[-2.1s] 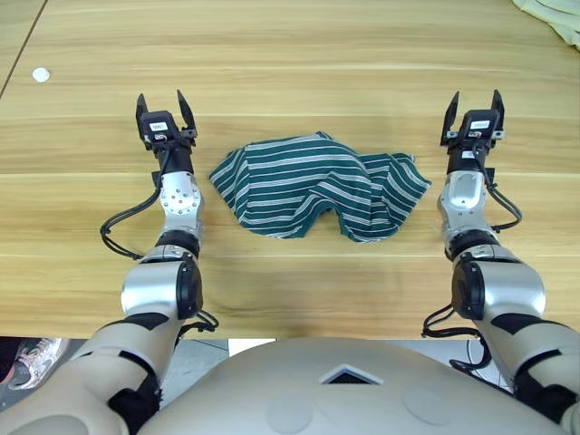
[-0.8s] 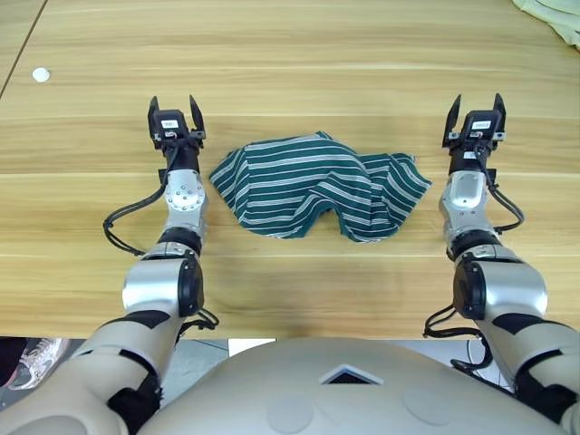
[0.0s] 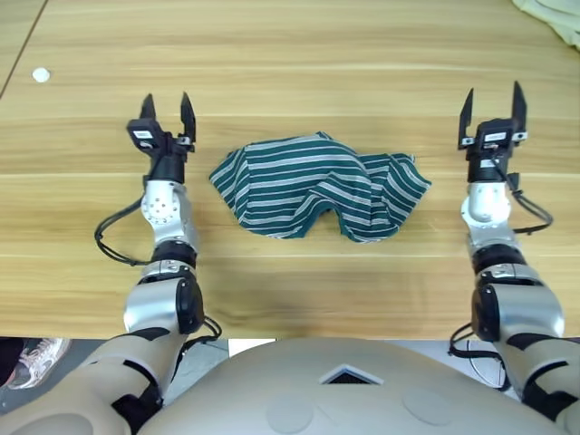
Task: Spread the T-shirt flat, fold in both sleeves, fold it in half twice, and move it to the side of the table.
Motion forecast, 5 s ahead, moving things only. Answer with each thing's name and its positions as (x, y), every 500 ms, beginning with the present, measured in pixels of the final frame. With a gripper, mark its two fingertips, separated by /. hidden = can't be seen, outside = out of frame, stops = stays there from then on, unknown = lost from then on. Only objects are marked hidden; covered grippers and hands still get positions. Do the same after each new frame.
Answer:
green striped T-shirt: (317, 186) (317, 186) (317, 186) (317, 186) (318, 186) (326, 175) (335, 102) (318, 30) (324, 148) (328, 179) (328, 179)
left gripper: (150, 92)/(185, 91) (250, 225)/(257, 256) (244, 205)/(249, 232) (249, 202)/(252, 225) (253, 208)/(253, 214) (249, 171)/(251, 177) (197, 41)/(202, 46) outside (244, 200)/(247, 209) (237, 214)/(248, 236) (212, 152)/(233, 182)
right gripper: (473, 87)/(516, 80) (414, 242)/(430, 216) (389, 244)/(399, 219) (385, 233)/(394, 210) (387, 226)/(391, 213) (427, 182)/(429, 177) (517, 38)/(524, 32) outside (413, 211)/(416, 202) (423, 245)/(425, 228) (447, 233)/(462, 215)

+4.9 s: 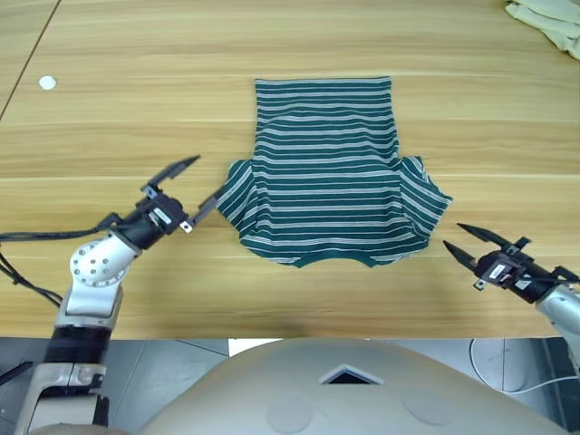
left gripper: (201, 155)/(227, 185) (226, 152)/(238, 182) (210, 169)/(223, 195) (163, 148)/(181, 174) (201, 182)/(209, 207) (212, 183)/(218, 204) (214, 184)/(218, 197) (223, 187)/(225, 192) (258, 187)/(259, 192) (286, 186)/(290, 195) (264, 145)/(279, 167)
right gripper: (442, 240)/(456, 223) (447, 211)/(463, 194) (424, 196)/(437, 177) (408, 197)/(421, 178) (419, 206)/(431, 187) (429, 211)/(441, 193) (432, 213)/(445, 195) (432, 213)/(445, 196) (427, 215)/(440, 198) (420, 217)/(434, 200) (444, 228)/(456, 212)

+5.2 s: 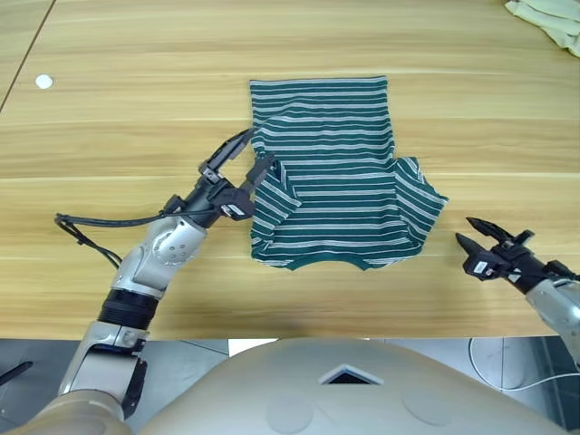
left gripper: (255, 128)/(274, 154) (260, 130)/(277, 156) (267, 143)/(284, 167) (271, 148)/(287, 170) (273, 154)/(289, 176) (276, 157)/(291, 179) (268, 176)/(280, 198) (250, 223)/(252, 244) (257, 236)/(257, 250) (271, 240)/(269, 246) (268, 243)/(267, 248)
right gripper: (455, 233)/(466, 217) (436, 204)/(446, 188) (443, 193)/(446, 188) (430, 193)/(433, 188) (423, 174)/(426, 169) (384, 190)/(390, 181) (388, 211)/(398, 195) (420, 239)/(431, 219) (416, 246)/(424, 223) (403, 248)/(408, 223) (403, 249)/(405, 239)

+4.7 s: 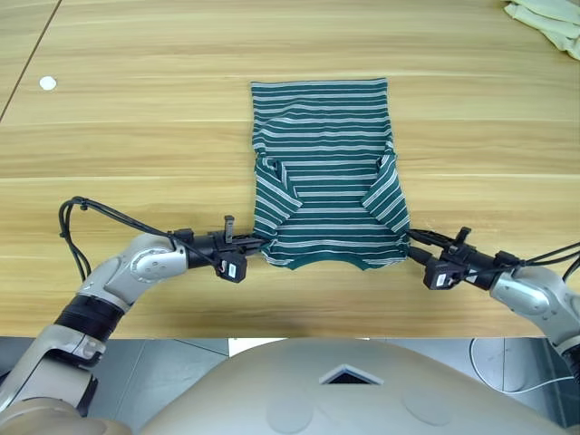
green striped T-shirt: (327, 176) (327, 179) (319, 205) (316, 174) (314, 152) (312, 152) (312, 151) (312, 151) (326, 182) (331, 185) (336, 188)
left gripper: (271, 239)/(269, 245) (266, 246)/(266, 251) (264, 255)/(265, 260) (254, 172)/(257, 177) (247, 115)/(253, 120) (241, 116)/(252, 122) (221, 103)/(247, 120) (196, 96)/(241, 125) (165, 107)/(216, 120) (182, 101)/(232, 119) (199, 96)/(247, 118)
right gripper: (401, 247)/(406, 231) (403, 250)/(405, 245) (420, 256)/(422, 250) (397, 164)/(400, 158) (381, 102)/(385, 97) (370, 105)/(381, 92) (352, 101)/(366, 78) (281, 177)/(285, 153) (327, 223)/(324, 203) (324, 183)/(326, 160) (321, 143)/(329, 117)

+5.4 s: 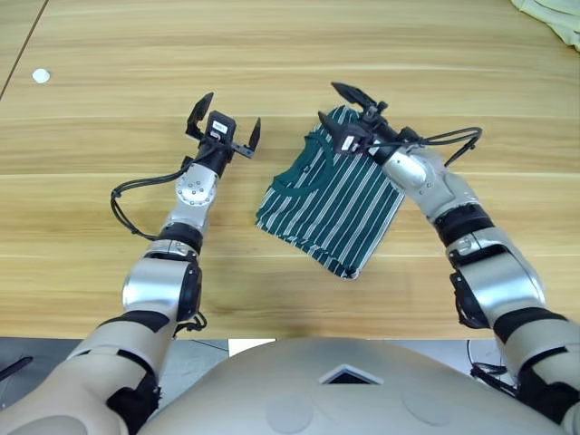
green striped T-shirt: (340, 190) (340, 190) (338, 192) (337, 198) (339, 205) (344, 211) (349, 217) (353, 222) stops
left gripper: (213, 92)/(260, 117) (285, 76)/(308, 128) (327, 91)/(323, 156) (289, 125)/(297, 182) (267, 163)/(285, 207) (270, 201)/(280, 238) (272, 239)/(274, 269) (279, 270)/(273, 295) (299, 272)/(294, 296) (310, 276)/(306, 296) (313, 281)/(310, 292)
right gripper: (318, 111)/(331, 82) (396, 96)/(426, 68) (419, 102)/(452, 75) (401, 123)/(429, 97) (389, 148)/(412, 123) (402, 183)/(419, 159) (414, 217)/(426, 194) (422, 250)/(430, 228) (413, 279)/(416, 254) (410, 297)/(413, 273) (402, 294)/(407, 272)

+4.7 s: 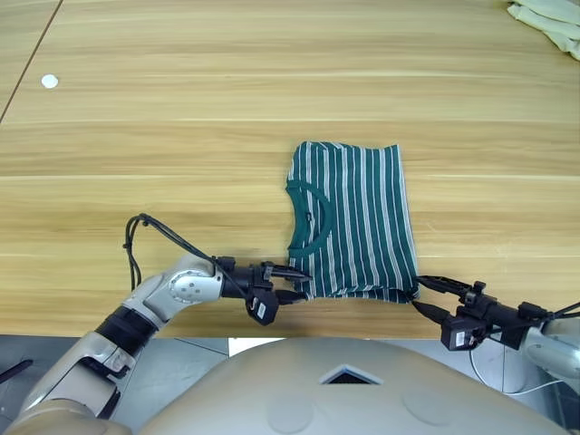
green striped T-shirt: (350, 223) (350, 223) (350, 221) (350, 205) (351, 186) (352, 177) (354, 173) (352, 173) (346, 174) (341, 174) (335, 169)
left gripper: (313, 277)/(308, 295) (314, 284)/(312, 290) (310, 278)/(308, 283) (306, 233)/(306, 238) (303, 179)/(304, 184) (299, 132)/(307, 145) (295, 90)/(313, 116) (312, 85)/(329, 117) (342, 104)/(352, 139) (355, 116)/(361, 152) (298, 100)/(314, 135)
right gripper: (411, 301)/(414, 278) (397, 289)/(402, 267) (395, 290)/(396, 281) (398, 239)/(399, 232) (402, 175)/(405, 168) (410, 124)/(427, 111) (421, 81)/(461, 58) (414, 89)/(454, 61) (395, 131)/(421, 101) (379, 164)/(394, 133) (375, 160)/(392, 130)

